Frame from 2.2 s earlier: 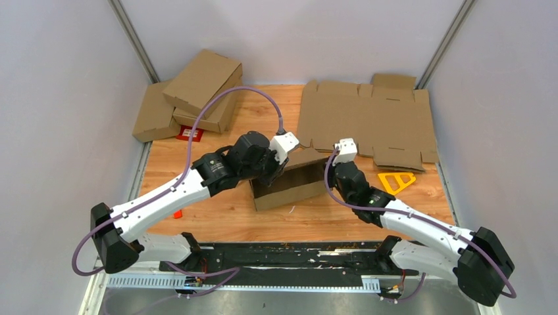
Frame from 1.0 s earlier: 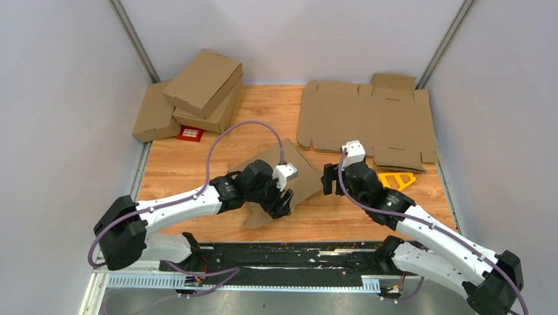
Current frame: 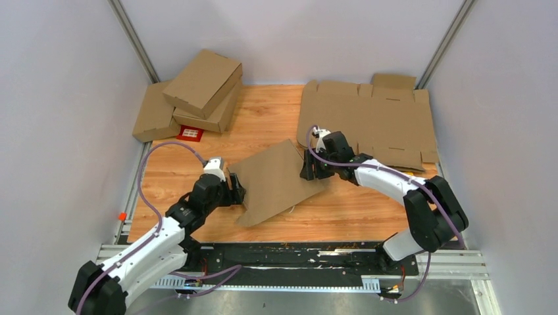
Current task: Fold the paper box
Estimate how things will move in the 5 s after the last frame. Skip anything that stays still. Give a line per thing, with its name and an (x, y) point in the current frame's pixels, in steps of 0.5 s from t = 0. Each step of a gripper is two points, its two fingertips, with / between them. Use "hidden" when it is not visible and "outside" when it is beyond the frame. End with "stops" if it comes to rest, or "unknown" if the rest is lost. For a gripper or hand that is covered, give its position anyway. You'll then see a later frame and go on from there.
brown cardboard mailer box: (279, 181) (281, 185) (287, 185) (291, 185) (292, 185) (289, 185) (285, 184) (285, 184) (285, 182) (290, 172) (302, 155)
robot's left gripper: (227, 191)/(244, 190) (245, 175)/(260, 176) (253, 164)/(271, 166) (228, 182)/(248, 182) (230, 192)/(249, 191) (235, 197)/(253, 196) (239, 200)/(256, 198) (238, 207)/(254, 204) (238, 209)/(253, 205) (241, 209)/(254, 205) (253, 201)/(266, 199)
robot's right gripper: (301, 175)/(312, 173) (303, 207)/(313, 203) (309, 196)/(328, 188) (310, 169)/(332, 164) (312, 158)/(330, 157) (319, 176)/(330, 175) (323, 180)/(334, 180) (313, 173)/(325, 173) (318, 169)/(320, 169) (320, 165)/(321, 166) (323, 168)/(324, 168)

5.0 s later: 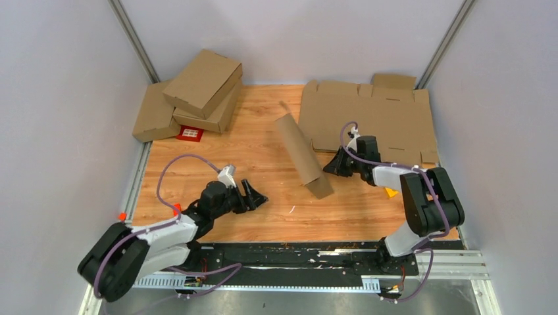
brown cardboard mailer box: (303, 155) (308, 154) (308, 156) (301, 166) (299, 169) (299, 169) (299, 169) (298, 169) (302, 171) (309, 182) (308, 186)
robot's left gripper: (253, 201)/(267, 198) (281, 182)/(293, 182) (290, 180)/(302, 183) (286, 187)/(299, 192) (280, 180)/(294, 185) (270, 175)/(284, 179) (269, 172)/(282, 176) (270, 175)/(283, 179) (253, 164)/(270, 168) (245, 137)/(264, 140) (253, 122)/(269, 131)
robot's right gripper: (324, 168)/(324, 168) (322, 178)/(323, 178) (313, 180)/(315, 180) (312, 179)/(314, 179) (315, 171)/(319, 170) (312, 157)/(335, 150) (293, 171)/(316, 159) (298, 186)/(321, 173) (310, 187)/(326, 178) (322, 203)/(337, 192) (323, 206)/(338, 195)

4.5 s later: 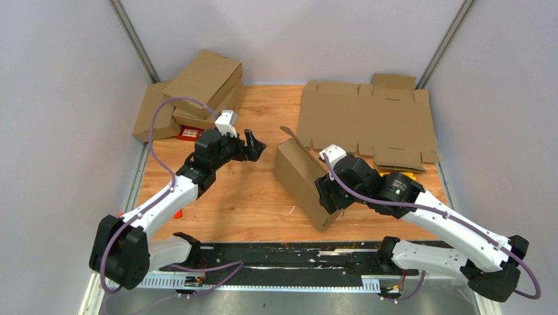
robot's left gripper: (245, 141)/(264, 144) (252, 122)/(268, 131) (274, 120)/(285, 134) (283, 134)/(286, 138) (286, 138)/(286, 138) (282, 142)/(282, 142) (282, 142)/(282, 142) (280, 143)/(280, 143) stops

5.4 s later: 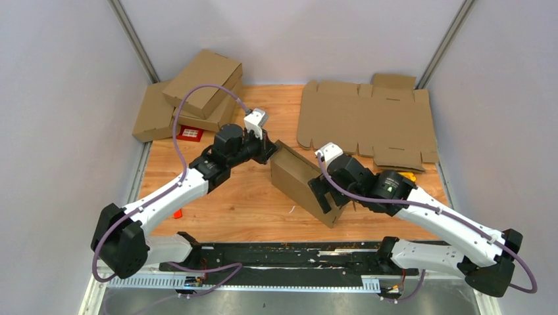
robot's left gripper: (279, 148)/(279, 148) (279, 149)/(279, 149) (279, 152)/(279, 152) (278, 153)/(278, 153) (278, 153)/(278, 153) (278, 153)/(278, 153) (277, 152)/(277, 152) (276, 156)/(276, 156) (275, 157)/(275, 157) (277, 158)/(277, 158) (271, 162)/(276, 165)
robot's right gripper: (320, 200)/(344, 183) (343, 195)/(369, 190) (352, 198)/(359, 199) (347, 195)/(352, 196) (350, 193)/(353, 194) (349, 193)/(352, 194) (347, 193)/(349, 193) (328, 204)/(353, 197) (331, 196)/(347, 188) (335, 198)/(339, 196) (334, 198)/(338, 195)

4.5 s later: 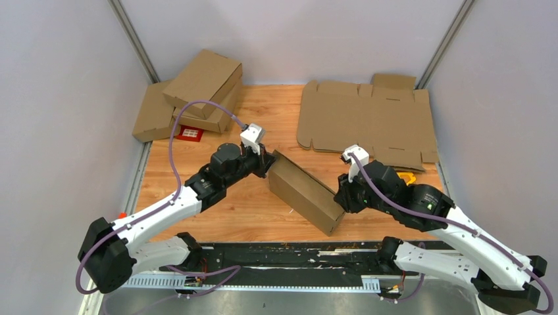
robot's left gripper: (277, 158)/(277, 158) (271, 162)/(276, 165) (265, 160)/(275, 165) (266, 152)/(273, 156) (271, 153)/(271, 153) (269, 155)/(269, 155) (268, 162)/(268, 162) (264, 161)/(270, 164) (259, 156)/(268, 160) (271, 154)/(277, 157) (279, 150)/(279, 150)
robot's right gripper: (335, 198)/(339, 196) (334, 198)/(338, 195) (333, 198)/(337, 195) (332, 198)/(336, 196) (331, 199)/(335, 196) (331, 199)/(336, 196) (322, 199)/(338, 188) (319, 187)/(325, 182) (323, 197)/(326, 194) (328, 195)/(334, 191) (327, 198)/(333, 193)

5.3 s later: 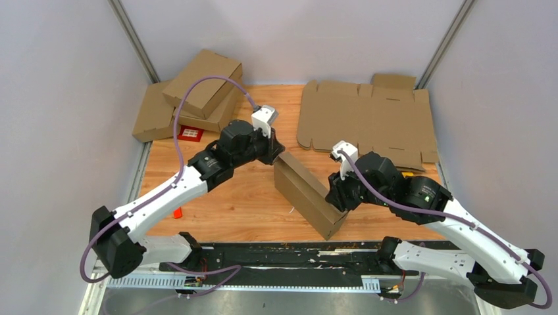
robot's left gripper: (285, 148)/(285, 148) (285, 156)/(285, 156) (286, 157)/(286, 157) (284, 157)/(284, 157) (284, 157)/(284, 157) (284, 157)/(284, 157) (280, 149)/(280, 149) (277, 157)/(277, 157) (277, 153)/(277, 153) (276, 156)/(276, 156) (280, 156)/(280, 156)
robot's right gripper: (327, 198)/(332, 193) (329, 205)/(331, 203) (329, 208)/(330, 207) (337, 205)/(338, 205) (338, 210)/(339, 210) (342, 215)/(343, 214) (343, 214)/(343, 213) (342, 213)/(343, 213) (342, 213)/(343, 212) (341, 211)/(344, 210) (332, 210)/(355, 196)

